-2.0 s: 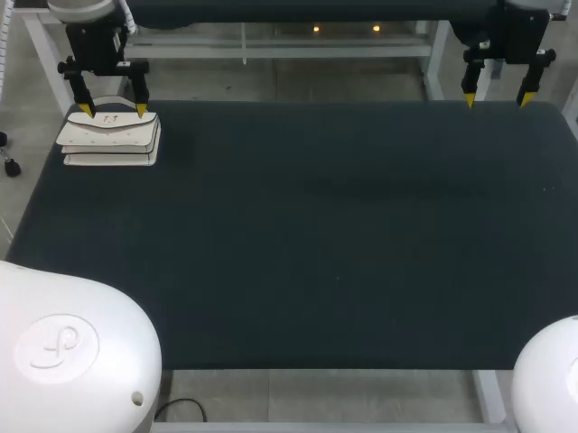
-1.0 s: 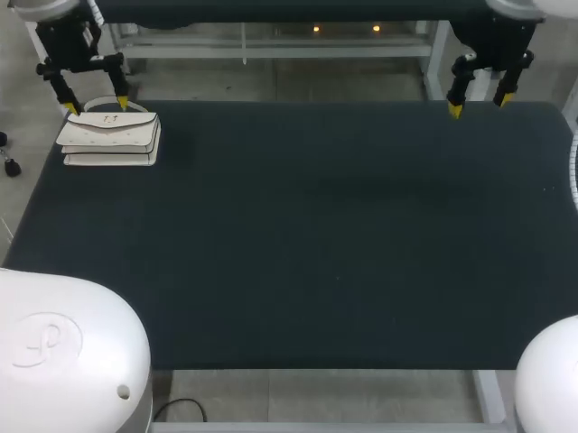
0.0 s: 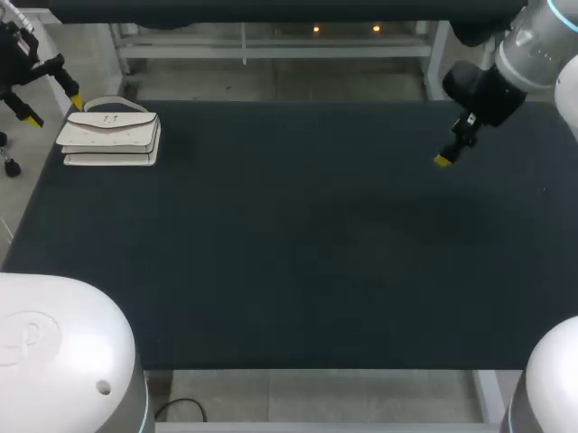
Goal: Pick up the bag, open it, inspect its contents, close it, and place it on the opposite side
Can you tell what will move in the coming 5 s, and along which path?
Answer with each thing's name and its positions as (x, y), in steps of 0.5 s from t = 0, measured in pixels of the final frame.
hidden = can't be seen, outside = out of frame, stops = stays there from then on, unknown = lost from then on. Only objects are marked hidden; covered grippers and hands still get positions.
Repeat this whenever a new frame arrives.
white handbag: (109, 136) (109, 136) (109, 136) (109, 136) (109, 136) (109, 136) (109, 136) (109, 136) (109, 136) (111, 136) (132, 145)
robot's left gripper: (57, 112) (51, 113) (37, 111) (36, 115) (37, 116) (38, 120) (37, 124) (48, 126) (56, 130) (63, 130) (84, 141)
robot's right gripper: (451, 144) (430, 163) (413, 178) (404, 175) (401, 177) (399, 173) stops

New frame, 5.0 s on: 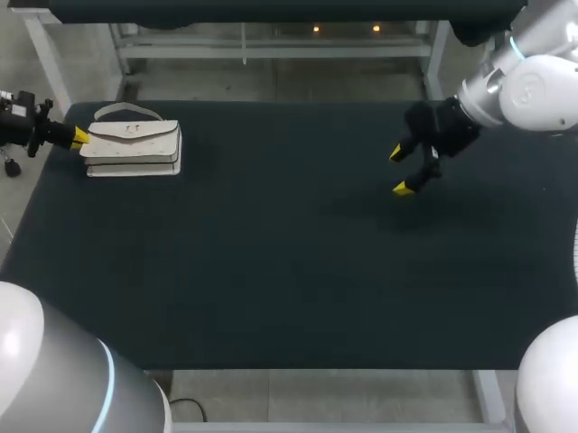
white handbag: (132, 145) (157, 161) (160, 166) (161, 169) (165, 171) (177, 175) (194, 180) (209, 183) (213, 187) stops
robot's left gripper: (84, 141) (108, 151) (112, 156) (108, 159) (117, 162) (138, 169) (143, 168) (162, 174) (166, 179) (158, 178) (163, 178)

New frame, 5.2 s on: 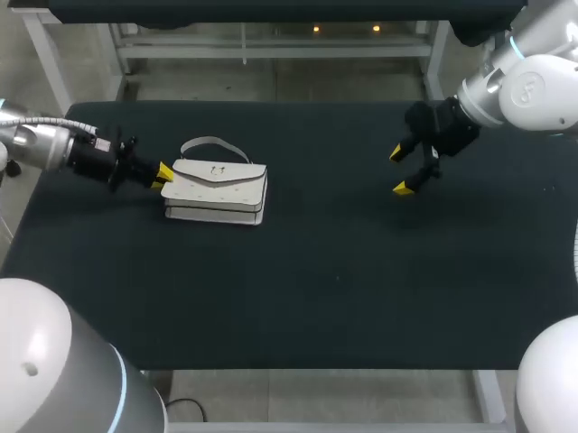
white handbag: (216, 188) (219, 189) (221, 189) (248, 195) (279, 190) (297, 189) (308, 191) stops
robot's left gripper: (165, 179) (170, 181) (173, 181) (201, 184) (233, 180) (251, 179) (262, 180) (262, 181) (260, 180) (230, 168) (207, 143)
robot's right gripper: (399, 172) (399, 172) (399, 172) (399, 172) (399, 172) (399, 172) (399, 172) (399, 172) (399, 172) (396, 156) (383, 152)

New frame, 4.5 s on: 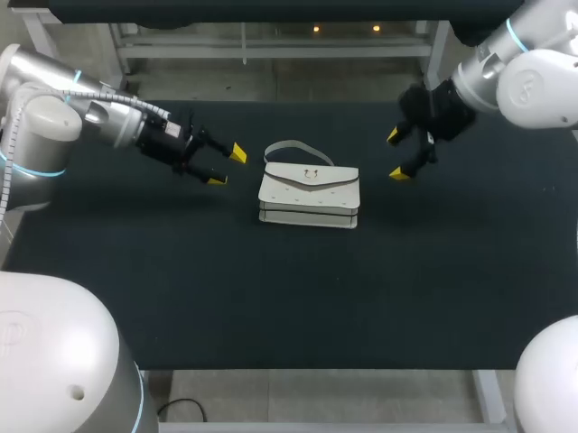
robot's left gripper: (230, 168) (207, 143) (208, 136) (212, 124) (214, 117) (215, 120) (218, 119) (233, 123) (236, 128) (242, 134) (248, 140)
robot's right gripper: (396, 156) (383, 152) (365, 164) (367, 163) (349, 167) (347, 179) (351, 189) (345, 192) (341, 196) (341, 200) (340, 202)

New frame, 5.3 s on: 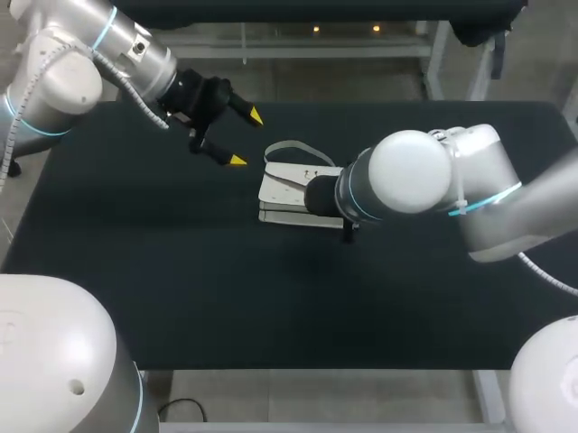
robot's left gripper: (248, 140) (266, 158) (281, 168) (288, 175) (293, 176) (294, 174) (293, 170) (287, 148) (287, 150) (285, 161) (290, 161)

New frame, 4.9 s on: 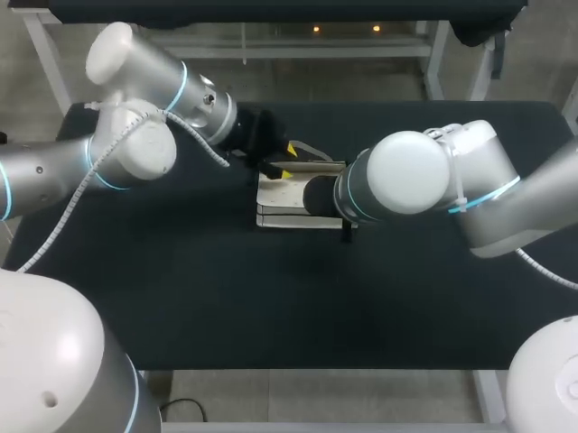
white handbag: (306, 189) (306, 188) (306, 188) (306, 187) (306, 186) (305, 180) (303, 173) (297, 164) (293, 165) (290, 163) (289, 159)
robot's left gripper: (289, 163) (292, 156) (292, 152) (291, 154) (292, 153) (290, 151) (290, 136) (285, 121) (280, 118) (281, 116) (275, 111)
robot's right gripper: (339, 203) (339, 203) (339, 203) (339, 203) (339, 203) (338, 204) (336, 198) (343, 181) (342, 166) (330, 153) (323, 139)

